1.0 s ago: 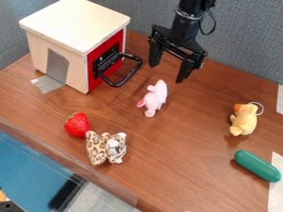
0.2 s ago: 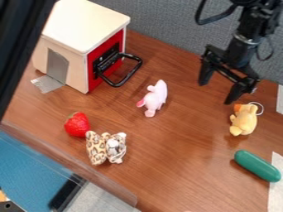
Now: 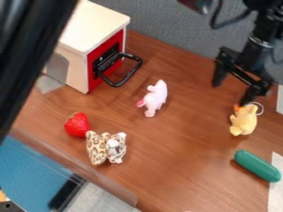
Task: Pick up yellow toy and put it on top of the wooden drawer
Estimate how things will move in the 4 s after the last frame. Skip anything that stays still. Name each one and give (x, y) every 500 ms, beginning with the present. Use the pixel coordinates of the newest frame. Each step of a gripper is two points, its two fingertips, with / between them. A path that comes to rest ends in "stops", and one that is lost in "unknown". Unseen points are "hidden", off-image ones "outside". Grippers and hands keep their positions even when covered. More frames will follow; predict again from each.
yellow plush duck: (244, 120) (243, 120) (241, 117) (234, 80) (187, 35) (124, 8) (97, 9) (81, 15) (71, 19)
black robot gripper: (215, 86)/(241, 106) (226, 103)/(251, 123) (225, 118)/(245, 134) (224, 81)/(238, 95) (181, 35)/(194, 47) (120, 9)/(133, 18) (89, 11)/(107, 20) (69, 16)/(91, 26) (56, 19)/(81, 30)

